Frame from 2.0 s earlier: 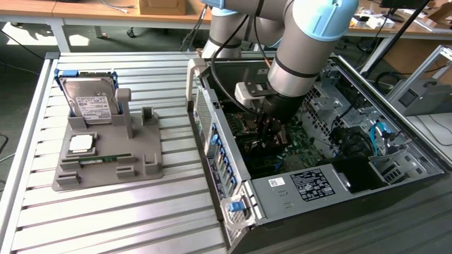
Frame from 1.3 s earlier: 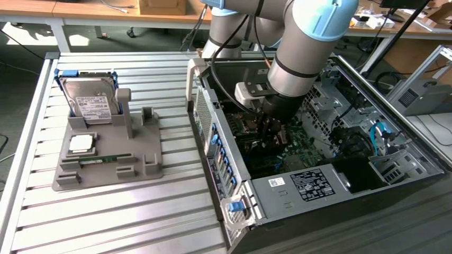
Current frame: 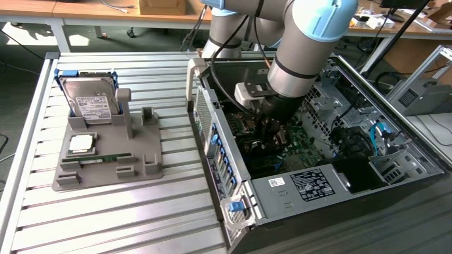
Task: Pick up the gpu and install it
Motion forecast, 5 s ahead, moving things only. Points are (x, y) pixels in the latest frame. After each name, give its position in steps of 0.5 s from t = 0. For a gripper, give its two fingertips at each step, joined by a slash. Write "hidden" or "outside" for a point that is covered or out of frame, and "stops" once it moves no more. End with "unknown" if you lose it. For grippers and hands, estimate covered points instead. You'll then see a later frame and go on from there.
gripper: (255, 140)/(260, 151) (257, 135)/(262, 146) (260, 128)/(264, 139) (261, 124)/(264, 132) (262, 126)/(262, 127) (269, 126)/(269, 126) (277, 126)/(277, 126) (286, 125)/(286, 125) stops

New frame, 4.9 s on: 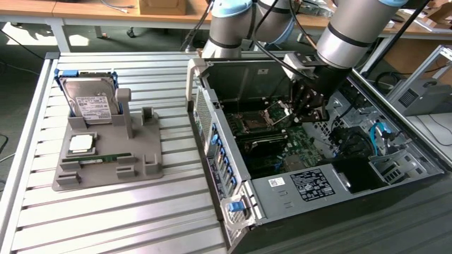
gripper: (291, 125)/(291, 125) (276, 127)/(276, 127) (265, 130)/(265, 130) (252, 135)/(252, 135) (249, 138)/(249, 139) (249, 139)/(249, 140) (247, 141)/(247, 141) (243, 142)/(243, 142) (239, 143)/(239, 143) (234, 144)/(234, 144) (230, 145)/(230, 145)

